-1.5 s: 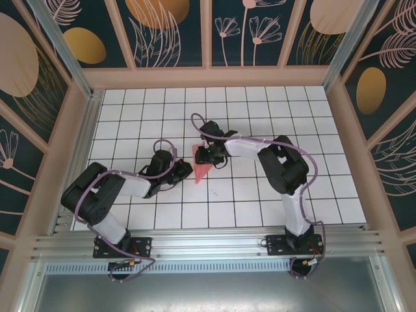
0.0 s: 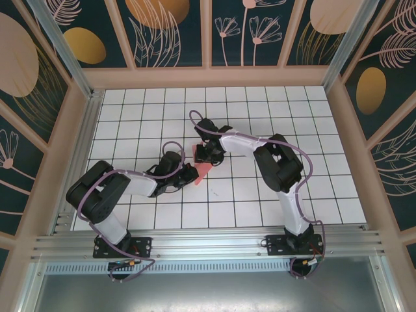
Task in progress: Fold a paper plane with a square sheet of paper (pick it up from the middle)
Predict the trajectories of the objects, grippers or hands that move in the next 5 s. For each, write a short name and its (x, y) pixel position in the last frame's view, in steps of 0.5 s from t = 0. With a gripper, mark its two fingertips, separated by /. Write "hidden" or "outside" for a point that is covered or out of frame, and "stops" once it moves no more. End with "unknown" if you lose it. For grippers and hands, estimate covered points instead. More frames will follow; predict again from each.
robot's right gripper: (201, 163)/(208, 163) (201, 163)/(208, 163) (201, 163)/(208, 163) (201, 163)/(208, 164) (199, 159)/(207, 160) (204, 159)/(207, 160) (200, 163)/(202, 164) (200, 165)/(202, 165) (197, 163)/(199, 164) (199, 158)/(201, 159) (202, 144)/(204, 145)

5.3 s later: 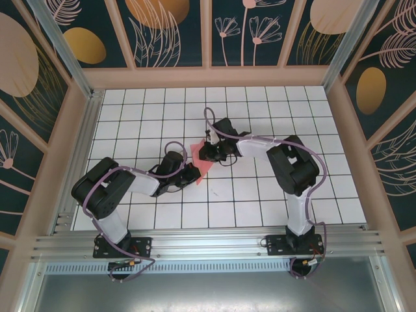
robot's left gripper: (200, 175)/(200, 175) (200, 175)/(200, 175) (200, 174)/(200, 174) (200, 174)/(200, 174) (200, 174)/(200, 174) (199, 175)/(199, 175) (192, 154)/(193, 154) (196, 161)/(196, 161) (196, 162)/(196, 162) (196, 162)/(196, 162) (201, 161)/(201, 160)
robot's right gripper: (200, 157)/(202, 158) (200, 158)/(201, 158) (201, 145)/(202, 145) (208, 126)/(209, 127) (200, 153)/(201, 153) stops

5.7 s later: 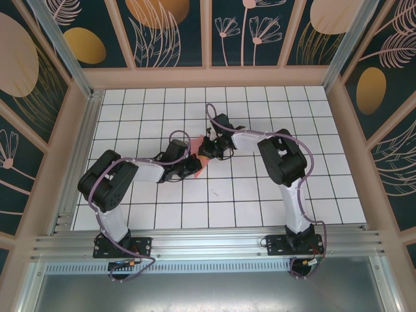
pink folded paper: (200, 153) (199, 153) (199, 153) (199, 153) (199, 153) (199, 153) (199, 153) (199, 153) (202, 144) (207, 139) (203, 157)
robot's left gripper: (201, 167)/(201, 167) (200, 170)/(200, 170) (198, 176)/(198, 176) (192, 165)/(192, 165) (197, 166)/(197, 166) (197, 170)/(197, 170) (197, 170)/(197, 170) (197, 170)/(197, 170) (197, 170)/(197, 170) (196, 171)/(196, 171) (199, 171)/(199, 171)
robot's right gripper: (200, 156)/(200, 156) (200, 156)/(200, 156) (200, 156)/(200, 156) (199, 155)/(200, 155) (199, 155)/(199, 155) (199, 154)/(200, 155) (196, 160)/(196, 160) (195, 161)/(195, 161) (201, 142)/(201, 142) (205, 135)/(206, 135) (200, 163)/(200, 163)

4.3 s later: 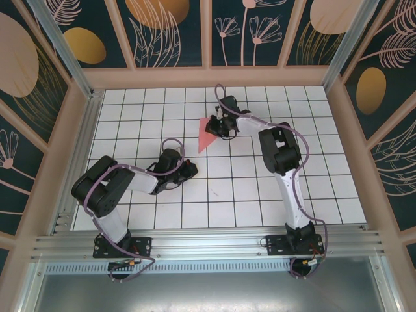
pink folded paper: (208, 131) (205, 150) (201, 164) (202, 163) (202, 162) (202, 162) (202, 162) (202, 162) (201, 160) (200, 149) (202, 130)
robot's left gripper: (197, 170)/(197, 170) (196, 168)/(197, 168) (198, 173)/(198, 173) (199, 173)/(199, 173) (199, 173)/(199, 173) (197, 171)/(199, 170) (176, 165)/(188, 158) (180, 171)/(188, 166) (186, 169)/(192, 165) (183, 170)/(192, 163) (183, 153)/(192, 146)
robot's right gripper: (207, 131)/(207, 131) (203, 154)/(203, 154) (199, 163)/(199, 163) (200, 157)/(201, 157) (208, 141)/(209, 141) (211, 133)/(215, 134) (205, 155)/(212, 157) (201, 161)/(207, 162) (197, 159)/(202, 161) (196, 159)/(196, 160) (202, 131)/(202, 131)

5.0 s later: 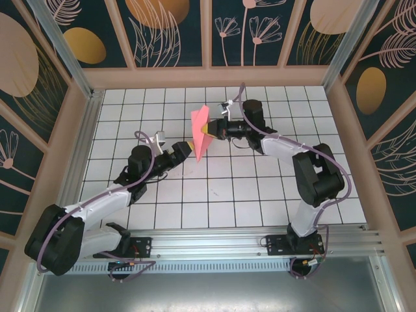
pink folded paper: (202, 130) (196, 128) (194, 127) (192, 131) hidden (177, 148) (189, 155) stops
robot's left gripper: (183, 153)/(192, 146) (192, 148)/(195, 143) (193, 145)/(195, 143) (193, 144)/(193, 144) (174, 142)/(174, 142) (180, 162)/(181, 162) (188, 158)/(202, 160) (159, 163)/(177, 155) (163, 167)/(178, 156) (167, 167)/(181, 156) (172, 168)/(185, 157)
robot's right gripper: (202, 131)/(202, 131) (197, 128)/(197, 128) (195, 127)/(195, 127) (195, 127)/(198, 131) (227, 120)/(236, 127) (246, 129)/(256, 137) (246, 130)/(256, 138) (198, 145)/(209, 146) (197, 151)/(203, 151) (194, 148)/(199, 149) (200, 150)/(200, 150)

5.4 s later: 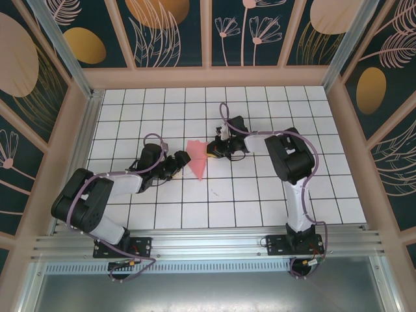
robot's left gripper: (180, 169)/(190, 159) (186, 169)/(191, 160) (187, 170)/(193, 163) (187, 168)/(191, 163) (186, 169)/(191, 163) (187, 167)/(192, 161) (190, 166)/(196, 160) (193, 161)/(193, 160) (189, 161)/(189, 161) (190, 161)/(190, 161) (191, 155)/(193, 153)
robot's right gripper: (206, 153)/(206, 153) (206, 153)/(206, 153) (207, 150)/(211, 152) (199, 157)/(205, 158) (200, 162)/(204, 163) (207, 163)/(207, 163) (208, 165)/(208, 165) (207, 165)/(208, 165) (205, 153)/(209, 154) (200, 160)/(202, 160) (201, 162)/(203, 163)

